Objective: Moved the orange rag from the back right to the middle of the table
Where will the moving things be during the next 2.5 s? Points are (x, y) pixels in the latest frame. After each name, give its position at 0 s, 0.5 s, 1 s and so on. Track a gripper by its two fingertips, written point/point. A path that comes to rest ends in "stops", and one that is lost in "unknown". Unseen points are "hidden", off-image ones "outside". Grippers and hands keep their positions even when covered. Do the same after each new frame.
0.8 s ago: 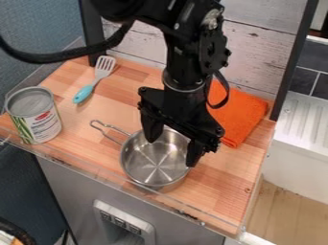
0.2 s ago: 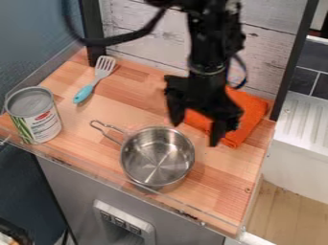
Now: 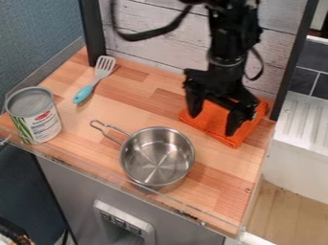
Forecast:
orange rag: (224, 112) (226, 108) (215, 106) (186, 106) (157, 106) (134, 105)
black robot gripper: (193, 117)/(229, 136) (206, 112)/(237, 128) (202, 109)/(231, 123) (173, 109)/(201, 122) (144, 109)/(172, 121) (121, 108)/(148, 121)

